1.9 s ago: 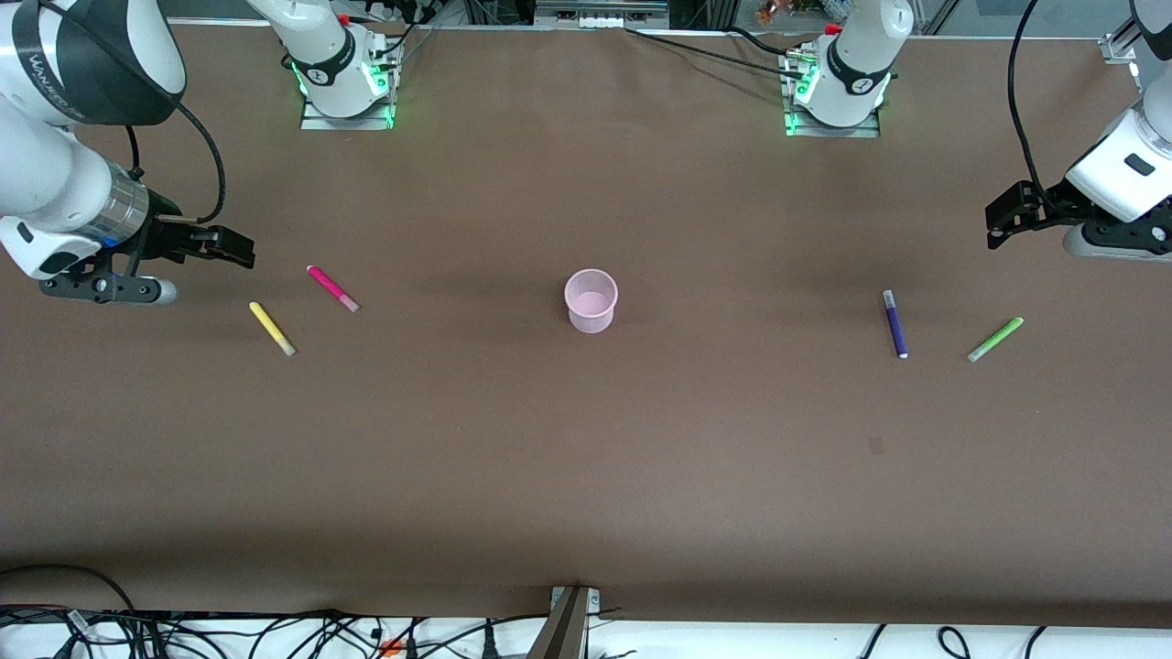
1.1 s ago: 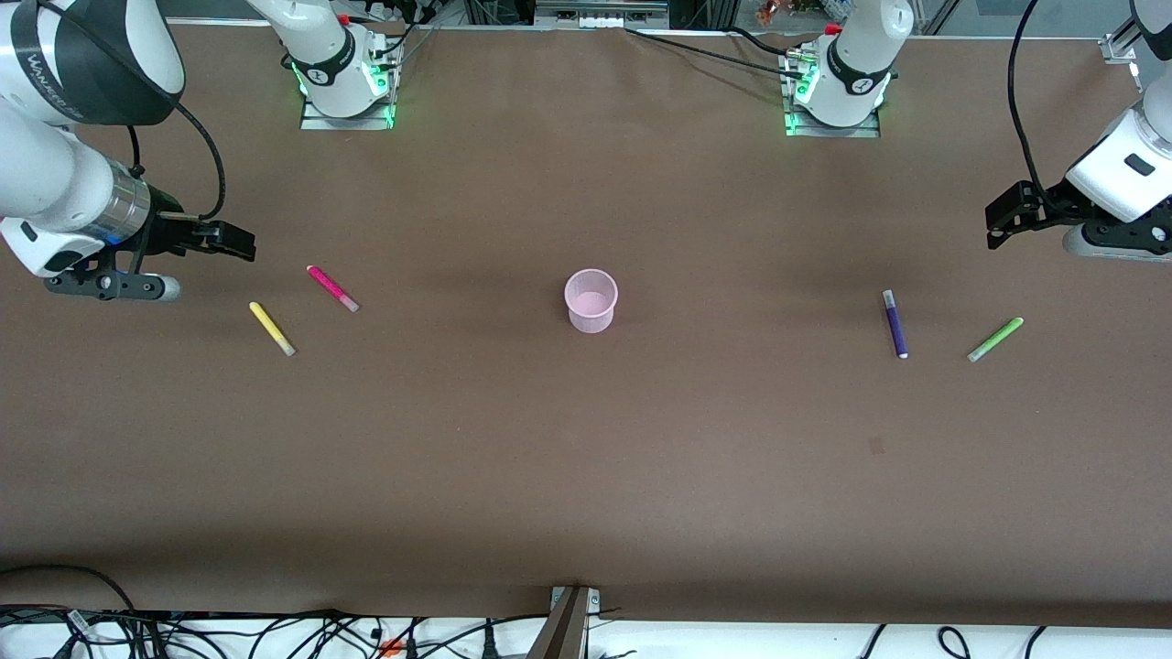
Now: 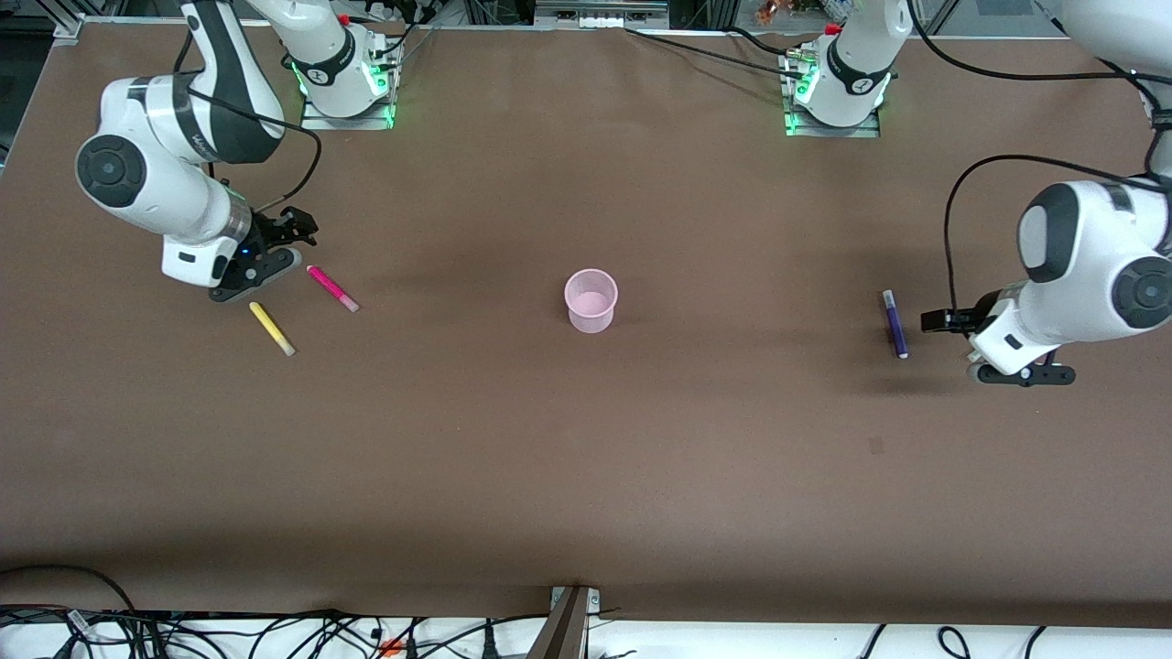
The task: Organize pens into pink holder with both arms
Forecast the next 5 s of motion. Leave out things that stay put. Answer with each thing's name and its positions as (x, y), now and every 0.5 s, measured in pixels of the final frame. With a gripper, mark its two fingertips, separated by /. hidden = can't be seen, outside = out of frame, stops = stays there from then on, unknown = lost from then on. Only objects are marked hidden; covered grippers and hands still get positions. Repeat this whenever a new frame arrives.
pink pen: (333, 287) (333, 287) (333, 287) (333, 287) (333, 287) (333, 287) (333, 287) (329, 287) (303, 286) (307, 286) (320, 289)
purple pen: (896, 324) (896, 324) (896, 324) (896, 324) (896, 324) (874, 320) (764, 298) (659, 284) (595, 286) (574, 297) (581, 302)
robot's left gripper: (927, 325)/(982, 326) (894, 337)/(944, 333) (878, 336)/(926, 333) (875, 340)/(912, 338) (890, 343)/(900, 344) (873, 341)/(883, 342) (756, 321)/(765, 324) (632, 285)/(639, 292) (580, 293)/(584, 303) (555, 297)/(558, 307) (556, 289)/(566, 321)
robot's right gripper: (261, 268)/(309, 243) (287, 278)/(324, 244) (285, 278)/(318, 243) (293, 288)/(325, 254) (301, 299)/(329, 263) (307, 297)/(331, 266) (310, 292)/(328, 269) (315, 285)/(320, 278) (281, 279)/(287, 272) (278, 265)/(286, 258) (289, 269)/(298, 263)

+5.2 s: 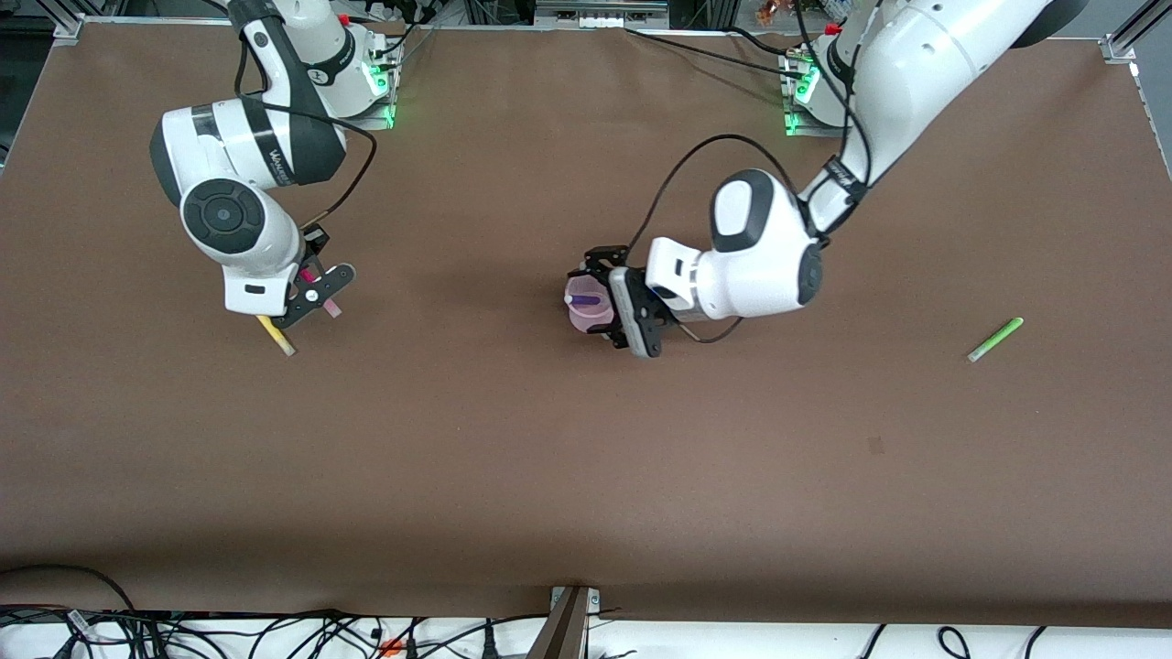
pink pen: (319, 291) (408, 275) (496, 260) (542, 269) (551, 267) (553, 271) (562, 286) (568, 284) (573, 278) (579, 286) (580, 286)
robot's left gripper: (569, 277)/(585, 326) (696, 275)/(707, 326) (837, 271)/(858, 318) (955, 267)/(1000, 311) (1007, 248)/(1084, 281) (1019, 284)/(1099, 306) (1004, 257)/(1084, 273) (1005, 259)/(1084, 274) (1003, 259)/(1082, 274) (994, 258)/(1072, 274) (992, 257)/(1071, 273)
robot's right gripper: (291, 271)/(299, 265) (369, 264)/(378, 258) (482, 248)/(490, 241) (520, 266)/(527, 260) (537, 264)/(542, 256) (537, 264)/(541, 257) (541, 286)/(545, 279) (553, 281)/(557, 274) (554, 275)/(558, 268) (551, 279)/(563, 257) (526, 283)/(553, 245)

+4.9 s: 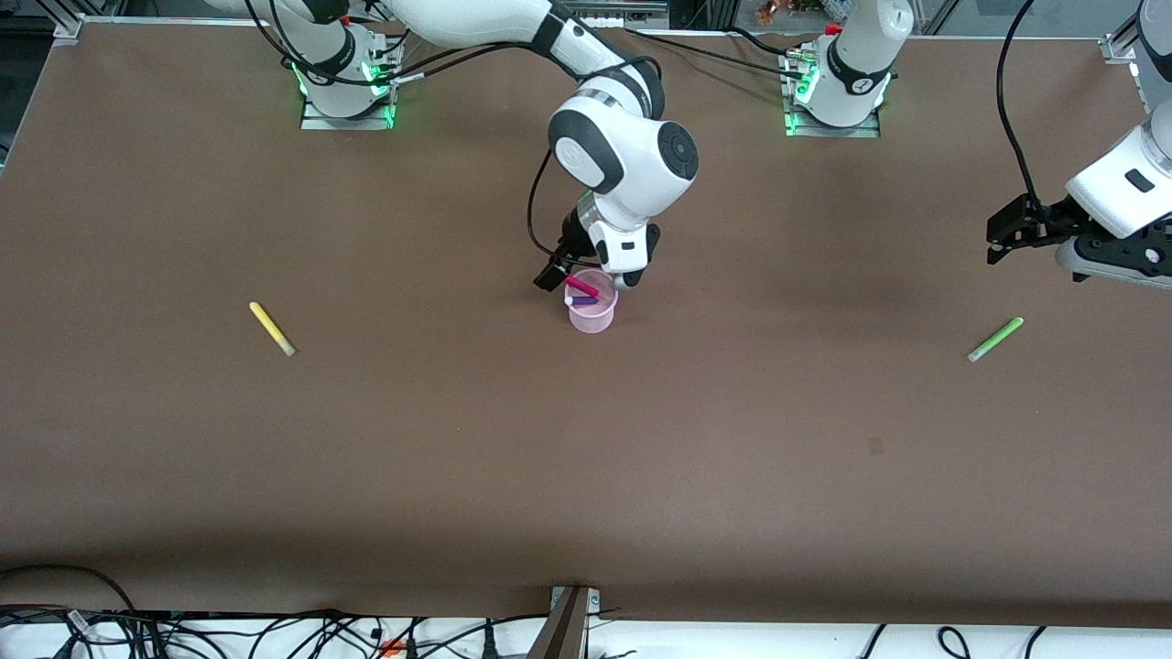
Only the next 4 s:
robot's right gripper: (538, 284)/(561, 247) (436, 264)/(482, 225) (226, 238)/(300, 215) (138, 240)/(216, 229) (115, 224)/(181, 219) (126, 220)/(192, 223) (128, 245)/(193, 249) (156, 250)/(217, 255) (156, 242)/(216, 246)

